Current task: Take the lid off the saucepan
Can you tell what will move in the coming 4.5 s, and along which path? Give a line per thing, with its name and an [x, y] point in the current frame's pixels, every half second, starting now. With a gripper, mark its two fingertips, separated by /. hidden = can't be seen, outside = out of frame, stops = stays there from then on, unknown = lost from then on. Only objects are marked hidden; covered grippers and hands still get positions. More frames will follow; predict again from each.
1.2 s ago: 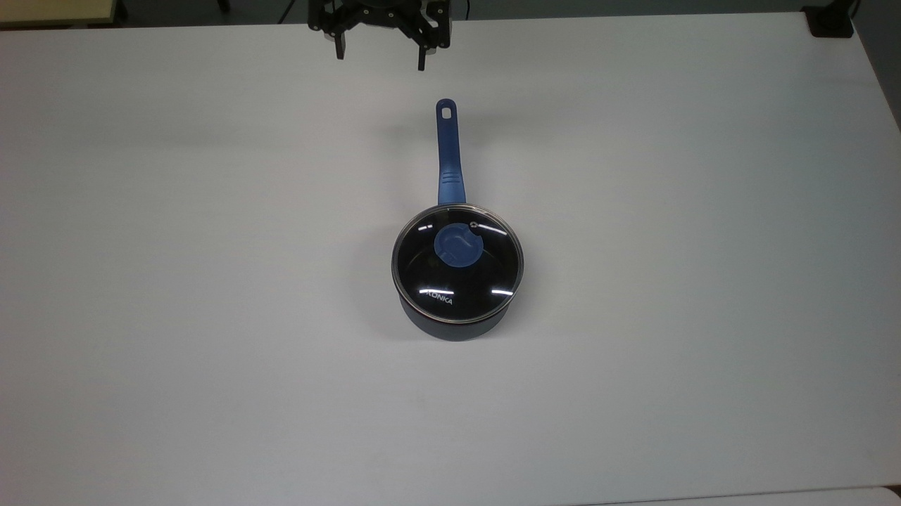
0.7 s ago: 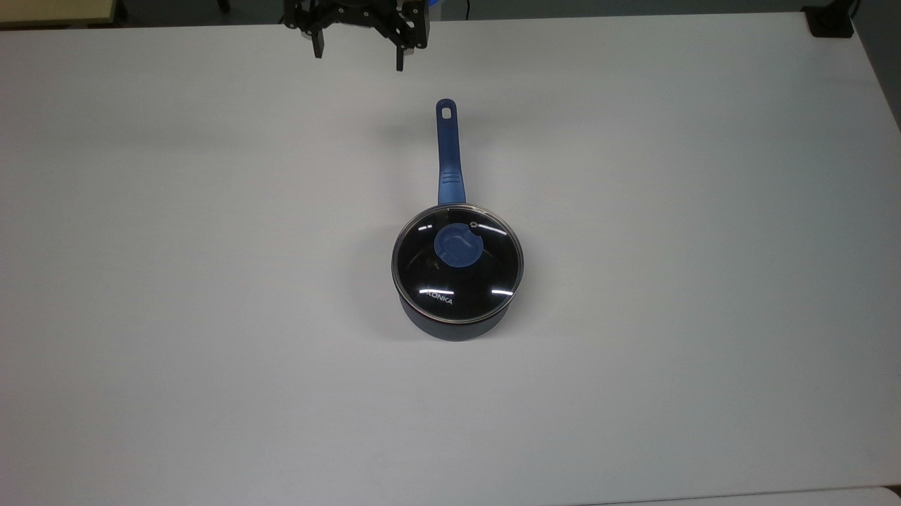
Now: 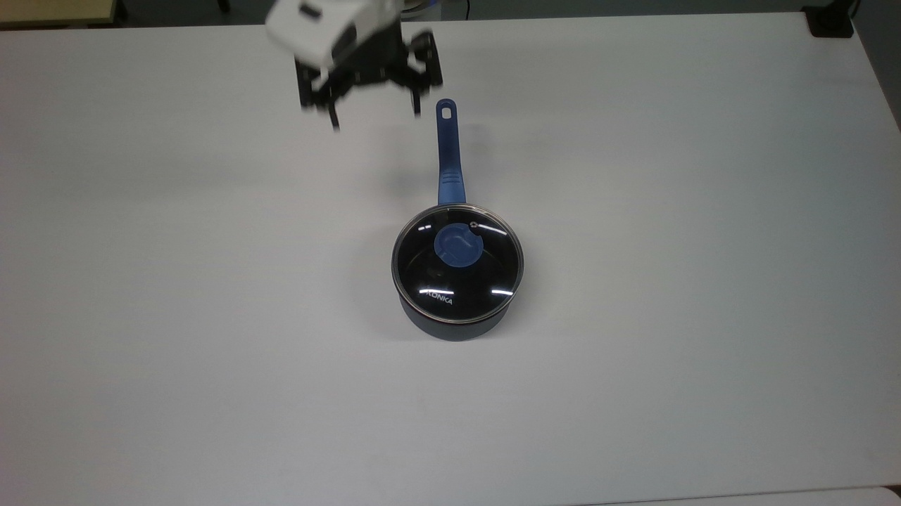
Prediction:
glass lid with blue knob: [458, 263] [458, 263] [458, 263] [459, 262] [459, 261] [433, 252] [340, 218] [297, 228] [296, 245] [296, 245]
gripper: [340, 127]/[413, 113] [381, 225]/[449, 200] [416, 244]/[473, 210] [442, 261]/[491, 228] [448, 260]/[484, 236] [419, 249]/[461, 227] [296, 198]/[342, 185] [278, 224]/[320, 215] [259, 232]/[321, 224] [295, 121]/[367, 128]

